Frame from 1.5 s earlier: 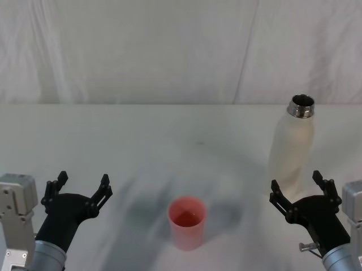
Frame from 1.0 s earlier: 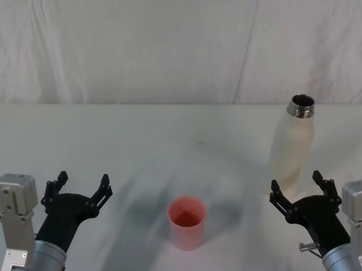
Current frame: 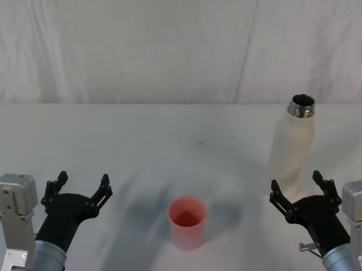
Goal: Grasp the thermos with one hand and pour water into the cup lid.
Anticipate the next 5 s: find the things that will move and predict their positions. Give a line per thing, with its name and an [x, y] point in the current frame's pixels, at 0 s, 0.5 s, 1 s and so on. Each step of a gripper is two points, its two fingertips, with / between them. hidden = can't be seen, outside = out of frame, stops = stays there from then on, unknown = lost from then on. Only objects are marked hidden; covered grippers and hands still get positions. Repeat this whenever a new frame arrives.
robot's right gripper: [271, 178]/[310, 171] [271, 178]/[310, 171] [271, 178]/[310, 171] [271, 178]/[310, 171] [271, 178]/[310, 171] [273, 181]/[310, 176] [271, 177]/[305, 171] [271, 176]/[305, 167] [271, 173]/[304, 165] [269, 167]/[302, 161] [268, 162]/[301, 156]

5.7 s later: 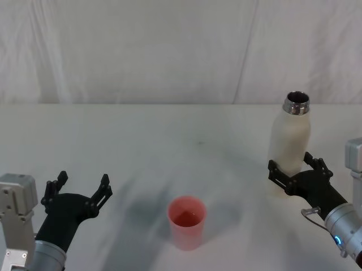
white thermos with steel neck: [288, 146] [291, 146] [292, 144] [291, 144] [291, 145] [291, 145] [291, 145] [291, 145] [290, 141] [294, 134] [298, 134]
robot's right gripper: [266, 160]/[299, 153] [267, 157]/[300, 150] [267, 153]/[300, 148] [265, 153]/[298, 148] [263, 153]/[296, 147] [264, 153]/[295, 147] [264, 153]/[295, 147] [264, 153]/[295, 147] [262, 152]/[294, 144] [267, 144]/[301, 132] [280, 142]/[317, 125]

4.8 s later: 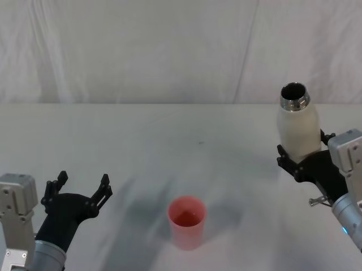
white thermos with steel neck: [300, 130] [294, 140] [288, 148] [281, 156] [275, 164] [267, 170] [258, 174] [252, 173] [249, 173] [250, 173] [251, 172]
robot's right gripper: [277, 143]/[313, 128] [276, 148]/[311, 126] [270, 162]/[301, 135] [264, 170]/[290, 141] [263, 173]/[287, 143] [257, 178]/[278, 147] [249, 183]/[266, 152] [243, 181]/[258, 150] [241, 181]/[255, 151] [243, 181]/[256, 150] [244, 179]/[258, 149]

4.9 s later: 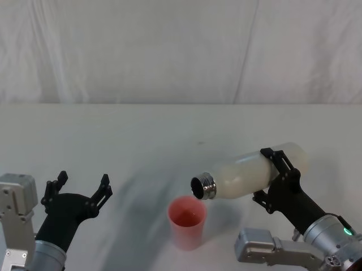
white thermos with steel neck: [251, 172] [252, 171] [252, 170] [251, 171] [251, 172] [249, 173] [246, 172] [242, 171] stops
robot's right gripper: [244, 179]/[257, 149] [245, 179]/[258, 149] [245, 178]/[258, 147] [244, 178]/[257, 148] [245, 180]/[256, 150] [243, 180]/[253, 150] [240, 180]/[250, 150] [237, 178]/[246, 148] stops

